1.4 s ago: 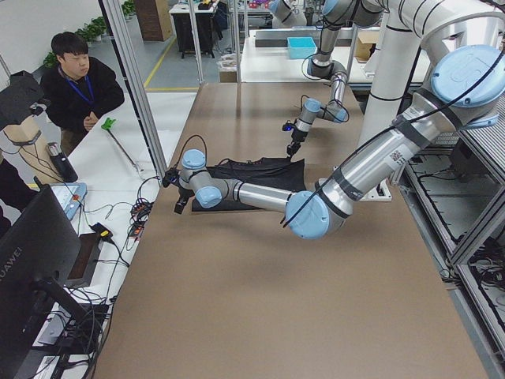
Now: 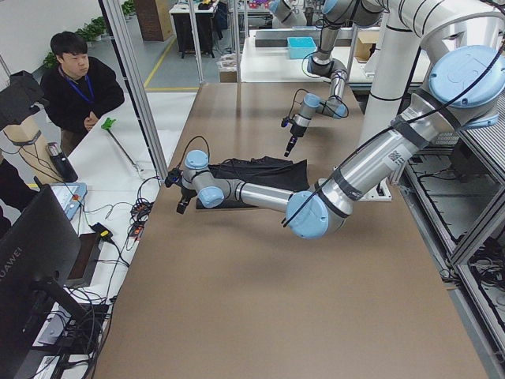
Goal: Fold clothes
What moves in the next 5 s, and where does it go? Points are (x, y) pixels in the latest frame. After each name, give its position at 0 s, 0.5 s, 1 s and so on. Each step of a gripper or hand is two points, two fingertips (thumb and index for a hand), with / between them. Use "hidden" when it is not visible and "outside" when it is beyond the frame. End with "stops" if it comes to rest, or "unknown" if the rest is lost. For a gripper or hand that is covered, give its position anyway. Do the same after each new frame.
right gripper: (285, 156)/(287, 156) (286, 158)/(289, 159) (286, 161)/(291, 162) (287, 164)/(293, 165) (287, 161)/(292, 161) (287, 158)/(292, 158) (287, 156)/(292, 156) (289, 159)/(294, 159) stops

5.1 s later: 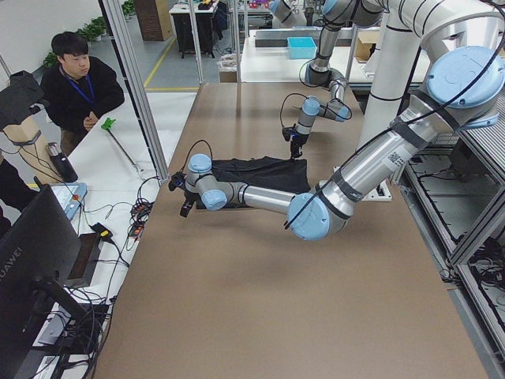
left gripper: (181, 216)/(185, 217) (183, 217)/(187, 218) (184, 218)/(188, 219) (184, 218)/(188, 220) (185, 218)/(189, 219) (186, 217)/(190, 219) (186, 217)/(190, 218) (187, 216)/(191, 218) (208, 215)/(213, 216) (242, 213)/(248, 214) (272, 206)/(274, 205)
right gripper: (292, 160)/(297, 159) (288, 158)/(293, 158) (285, 156)/(289, 156) (269, 160)/(274, 160) (248, 162)/(254, 163) (244, 160)/(249, 161) (240, 157)/(244, 157) (236, 153)/(239, 153) (237, 151)/(240, 151) (241, 149)/(244, 150) (244, 149)/(246, 150)
hand on the left: (89, 122)/(91, 128) (89, 122)/(91, 128) (89, 122)/(91, 128) (89, 122)/(91, 128) (89, 122)/(91, 128) (88, 118)/(90, 124) (86, 111)/(87, 116) (84, 103)/(85, 107) (77, 92)/(79, 94) (67, 79)/(72, 77) (69, 78)/(74, 76)

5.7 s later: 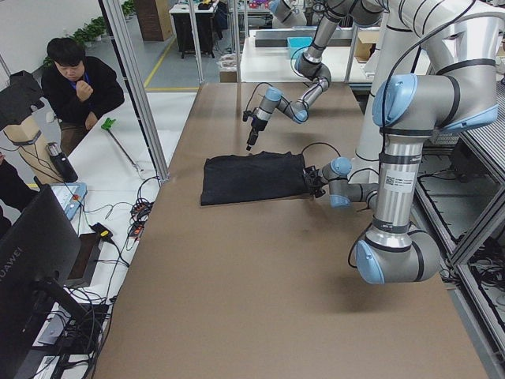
green-handled reacher tool: (121, 146) (120, 146) (115, 147) (110, 147) (103, 148) stops
right gripper: (246, 150)/(249, 151) (248, 150)/(250, 151) (250, 150)/(253, 151) (253, 150)/(255, 151) (259, 151)/(261, 152) (268, 153)/(271, 154) (272, 154)/(276, 155) (277, 155)/(280, 155) (280, 154)/(283, 155) (283, 154)/(285, 155) (288, 151)/(290, 152)
hand on the left: (78, 83)/(83, 81) (104, 108)/(108, 111) (95, 110)/(98, 114) (86, 113)/(88, 117) (76, 116)/(77, 122) (68, 120)/(69, 126) outside outside outside outside outside

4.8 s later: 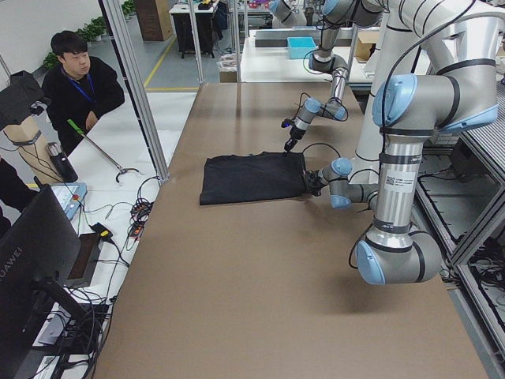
black garment: (256, 178) (262, 175) (268, 173) (269, 172) (263, 172) (256, 173) (254, 174) (252, 174) stops
left gripper: (308, 193)/(305, 189) (310, 183)/(307, 180) (312, 174)/(310, 171) (303, 167)/(302, 165) (277, 166)/(278, 165) (251, 164)/(254, 164) (240, 169)/(243, 170) (233, 176)/(236, 177) (225, 183)/(229, 184) stops
right gripper: (284, 154)/(286, 155) (292, 148)/(294, 148) (299, 141)/(302, 142) (298, 137)/(300, 138) (281, 136)/(284, 137) (265, 135)/(267, 136) (259, 139)/(262, 140) (257, 144)/(260, 145) (255, 150)/(258, 150) (257, 153)/(261, 154) (252, 153)/(256, 155)

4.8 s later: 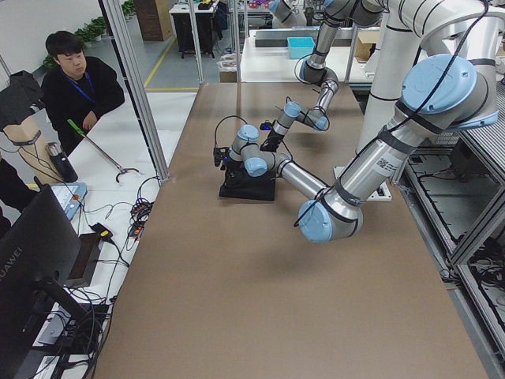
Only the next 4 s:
left gripper: (224, 186)/(229, 187) (224, 186)/(229, 187) (223, 186)/(229, 187) (224, 186)/(230, 188) (225, 187)/(230, 189) (215, 213)/(220, 213) (199, 255)/(204, 255) (191, 314)/(196, 315) (209, 374)/(215, 374)
right gripper: (259, 155)/(263, 156) (245, 151)/(249, 153) (233, 148)/(237, 149) (231, 148)/(235, 150) (229, 149)/(233, 151) (229, 133)/(233, 134) (232, 108)/(235, 108) (242, 80)/(246, 80) (257, 62)/(261, 62)
hand on the left: outside outside outside outside outside outside (68, 131)/(69, 134) (71, 113)/(75, 114) (71, 126)/(69, 132)

